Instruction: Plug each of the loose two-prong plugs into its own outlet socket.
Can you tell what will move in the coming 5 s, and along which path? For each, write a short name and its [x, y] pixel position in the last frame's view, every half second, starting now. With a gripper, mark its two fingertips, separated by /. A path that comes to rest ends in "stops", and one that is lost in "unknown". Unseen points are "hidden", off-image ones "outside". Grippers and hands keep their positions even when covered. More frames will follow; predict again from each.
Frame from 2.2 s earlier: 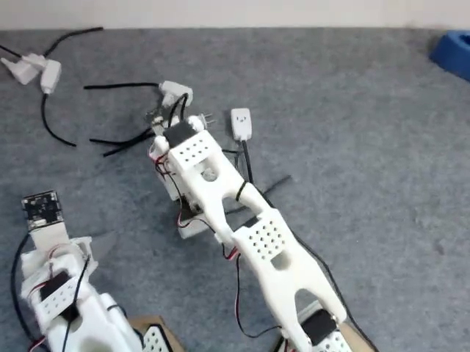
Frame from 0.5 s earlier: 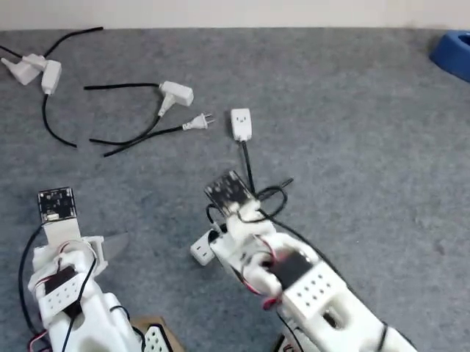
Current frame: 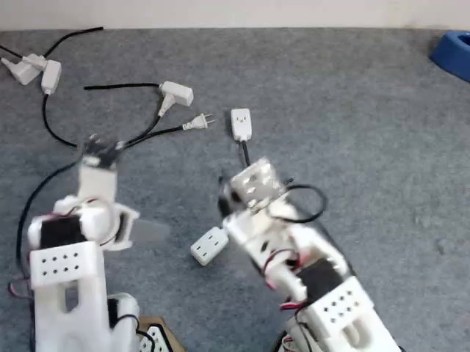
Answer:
white two-prong plug with black cord: [227, 194] [214, 155] [206, 155] [206, 164] [205, 174] [218, 219] [229, 255] stops
left gripper: [168, 225]/[168, 230] [229, 227]/[234, 234] [209, 180]/[220, 218] [209, 177]/[216, 198] [208, 174]/[211, 178] [169, 167]/[172, 171] [136, 163]/[137, 166] [125, 166]/[126, 169] stops
right gripper: [221, 201]/[231, 194] [208, 160]/[219, 153] [201, 161]/[213, 155] [205, 176]/[215, 165] [210, 191]/[217, 176] [225, 213]/[235, 200] [235, 235]/[249, 224] [230, 255]/[247, 243] [226, 252]/[244, 245] [223, 254]/[241, 249] [224, 256]/[240, 252]

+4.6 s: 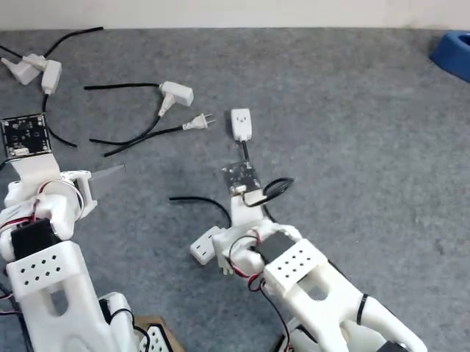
white two-prong plug with black cord: [229, 255] [229, 255] [232, 254] [229, 254] [234, 224] [226, 190] [220, 178] [217, 177] [221, 189] [235, 206] [230, 216]
left gripper: [124, 164]/[125, 167] [124, 164]/[125, 167] [124, 164]/[125, 167] [110, 168]/[111, 171] [123, 208]/[123, 211] [160, 201]/[160, 204] [204, 192]/[205, 197] [218, 194]/[222, 203] [207, 189]/[211, 202] [185, 181]/[187, 188] [147, 165]/[149, 169]
right gripper: [222, 255]/[241, 251] [224, 256]/[239, 252] [226, 255]/[239, 252] [223, 256]/[236, 252] [228, 227]/[239, 221] [220, 193]/[232, 187] [214, 181]/[226, 176] [211, 180]/[223, 175] [216, 192]/[227, 186] [229, 210]/[240, 203] [225, 220]/[235, 212]

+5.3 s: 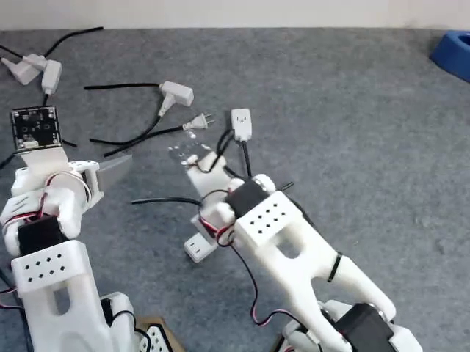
white two-prong plug with black cord: [214, 218] [208, 219] [206, 224] [206, 225] [211, 233] [218, 241] [224, 249] [229, 254] stops
white outlet socket with black cord: [203, 243] [203, 243] [203, 243] [203, 244] [204, 244] [207, 243] [210, 241] stops
left gripper: [131, 154]/[133, 158] [130, 154]/[131, 158] [130, 154]/[131, 158] [125, 154]/[126, 157] [126, 156]/[128, 159] [129, 165]/[130, 169] [131, 175]/[132, 179] [134, 184]/[134, 187] [158, 213]/[157, 218] [177, 236]/[177, 251] [206, 238]/[217, 272]
right gripper: [209, 222]/[219, 213] [204, 223]/[213, 214] [201, 228]/[211, 220] [202, 229]/[211, 221] [206, 237]/[216, 228] [211, 243]/[222, 233] [216, 250]/[228, 239] [221, 247]/[235, 236] [280, 221]/[294, 217] [319, 243]/[328, 244] [320, 244]/[329, 244]

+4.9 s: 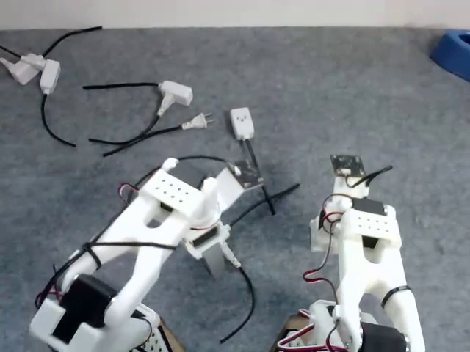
white two-prong plug with black cord: [229, 254] [226, 250] [220, 232] [153, 144] [88, 108] [66, 101] stops
white outlet socket with black cord: [212, 241] [211, 235] [205, 216] [132, 134] [67, 106] [45, 103] stops
white outlet socket with black cord: [242, 124] [242, 124] [242, 124] [243, 123] [244, 122] [244, 122] [244, 122] [235, 127] [220, 133] [206, 135] [193, 136]
white two-prong plug with black cord: [198, 122] [198, 122] [198, 122] [198, 122] [198, 122] [198, 122] [198, 122] [196, 123] [193, 123] [188, 122] [182, 120]
left gripper: [206, 240]/[218, 277] [206, 232]/[215, 258] [200, 211]/[208, 229] [126, 130]/[139, 141] [59, 104]/[76, 109] [130, 115]/[143, 121] [216, 120]/[231, 133] [227, 124]/[243, 140] [221, 132]/[231, 148] [210, 129]/[220, 144] [200, 126]/[209, 139]

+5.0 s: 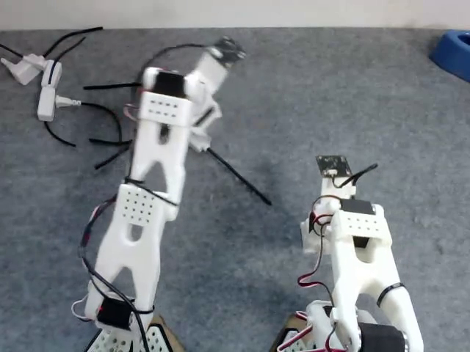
white outlet socket with black cord: [193, 136] [178, 156] [164, 177] [161, 181] [161, 181] [161, 181] [173, 192] [200, 213] [222, 231] [210, 230] [201, 229]
left gripper: [200, 126]/[209, 139] [196, 153]/[217, 180] [172, 144]/[187, 169] [143, 148]/[155, 173] [151, 160]/[154, 190] [160, 169]/[156, 202] [173, 181]/[172, 207] [200, 202]/[200, 227] [221, 220]/[223, 245] [208, 218]/[211, 243] [194, 202]/[199, 228]
right gripper: [312, 245]/[322, 245] [312, 245]/[322, 245] [309, 249]/[319, 248] [307, 253]/[317, 253] [307, 254]/[316, 254] [307, 254]/[316, 254] [307, 254]/[316, 254] [313, 255]/[322, 255] [319, 256]/[328, 257] [318, 256]/[327, 256] [314, 255]/[324, 255]

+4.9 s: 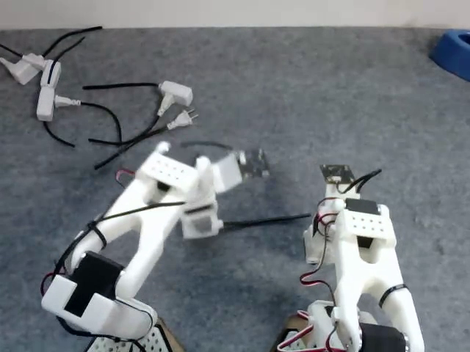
white two-prong plug with black cord: [182, 120] [182, 120] [182, 120] [181, 120] [177, 117] hidden hidden hidden hidden [294, 220] [297, 227]
left gripper: [198, 214]/[201, 241] [179, 152]/[188, 176] [174, 121]/[184, 142] [177, 114]/[183, 131] [173, 112]/[180, 125] [169, 115]/[178, 127] [167, 123]/[177, 133] [197, 147]/[207, 158] [247, 183]/[258, 196] [267, 196]/[279, 209] [167, 122]/[184, 128]
right gripper: [314, 255]/[324, 255] [314, 255]/[323, 255] [314, 254]/[323, 254] [314, 254]/[323, 254] [314, 254]/[323, 254] [314, 254]/[323, 254] [314, 254]/[323, 254] [318, 254]/[328, 255] [325, 254]/[335, 255] [330, 250]/[340, 252] [322, 230]/[335, 231]

